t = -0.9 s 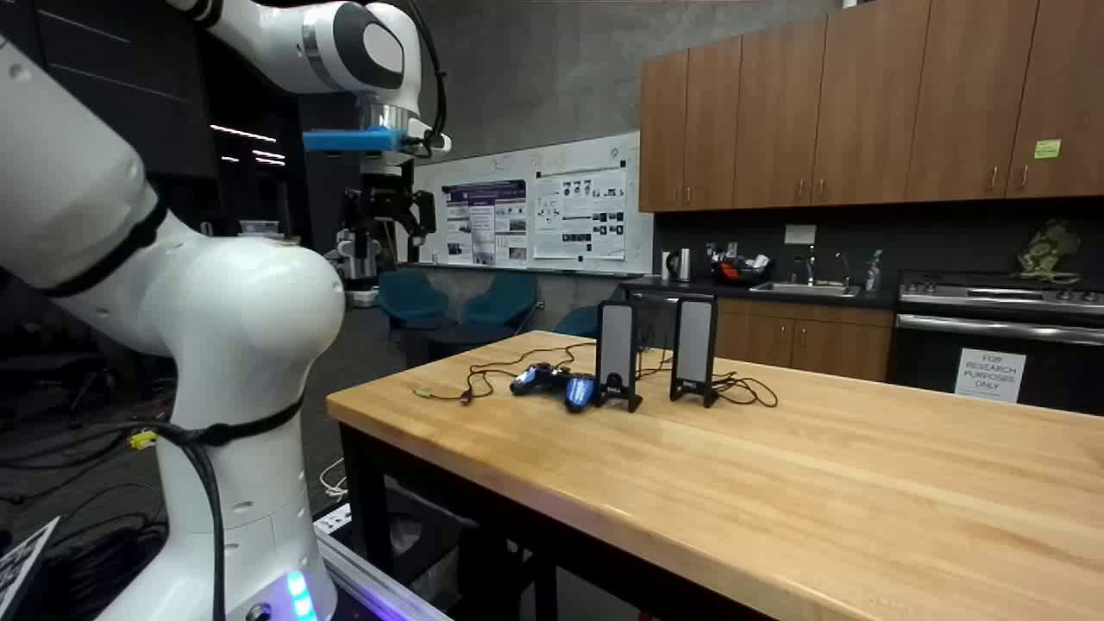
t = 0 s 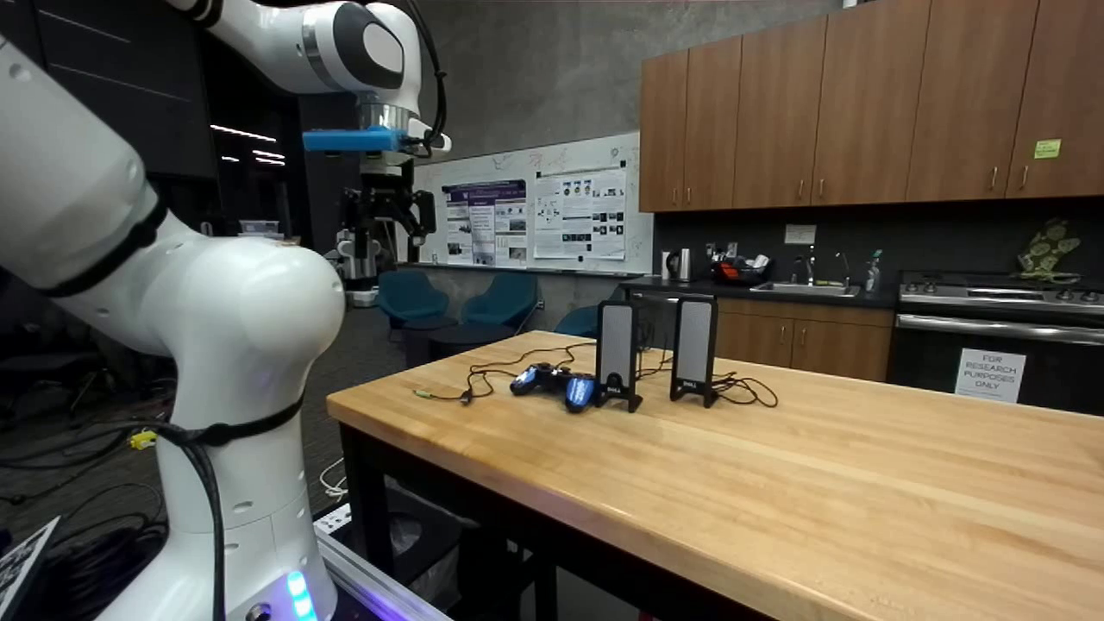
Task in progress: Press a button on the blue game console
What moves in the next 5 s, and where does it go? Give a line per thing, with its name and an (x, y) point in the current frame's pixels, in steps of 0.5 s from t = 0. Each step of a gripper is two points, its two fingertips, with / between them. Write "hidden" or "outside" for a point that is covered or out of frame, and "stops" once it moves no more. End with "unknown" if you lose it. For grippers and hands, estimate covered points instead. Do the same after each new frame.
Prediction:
gripper: (412, 264)/(363, 260) (413, 264)/(365, 261) (449, 272)/(401, 273) (498, 279)/(455, 282) (509, 287)/(495, 287) (516, 296)/(515, 296) (524, 307)/(523, 307) (528, 309)/(519, 308) (529, 309)/(518, 308) (536, 317)/(514, 316) (534, 336)/(532, 336)

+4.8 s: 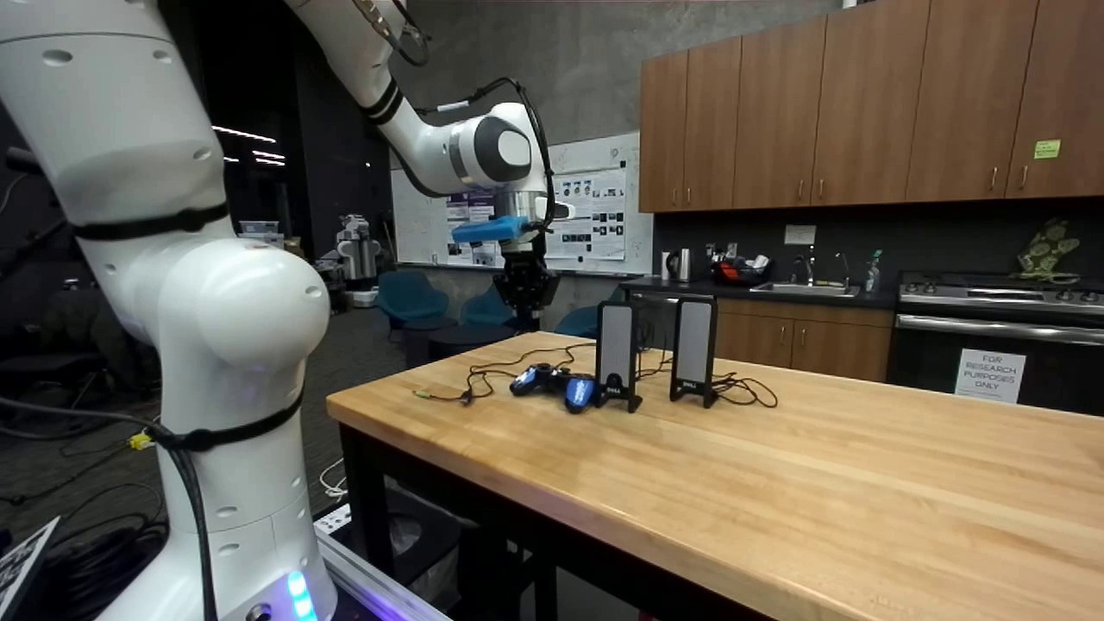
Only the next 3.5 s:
gripper: (535, 332)/(523, 331) (542, 342)/(542, 342) (554, 356)/(553, 356) (555, 366)/(555, 366) (556, 370)/(555, 370) (567, 347)/(566, 347) (559, 333)/(558, 333) (557, 317)/(537, 316)

